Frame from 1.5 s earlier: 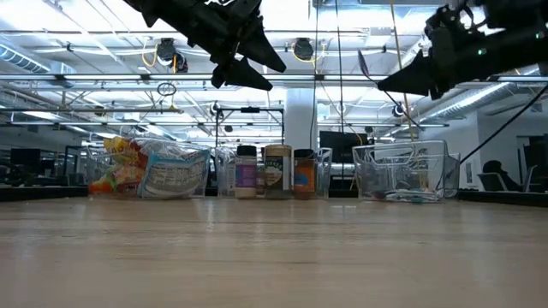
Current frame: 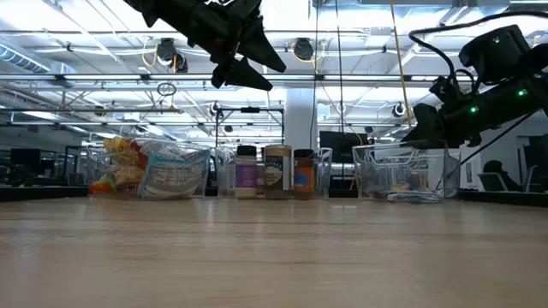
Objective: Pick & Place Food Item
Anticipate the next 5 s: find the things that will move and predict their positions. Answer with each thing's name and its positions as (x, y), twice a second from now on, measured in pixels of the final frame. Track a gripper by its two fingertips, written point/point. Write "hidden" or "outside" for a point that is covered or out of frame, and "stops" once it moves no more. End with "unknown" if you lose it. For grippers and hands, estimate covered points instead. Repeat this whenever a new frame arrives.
robot's right gripper: (403, 136)/(413, 137) (388, 123)/(395, 127) (390, 35)/(382, 52) (436, 1)/(425, 19) outside/(442, 6) (439, 58)/(428, 68) (435, 67)/(424, 76) (437, 82)/(425, 88) stops

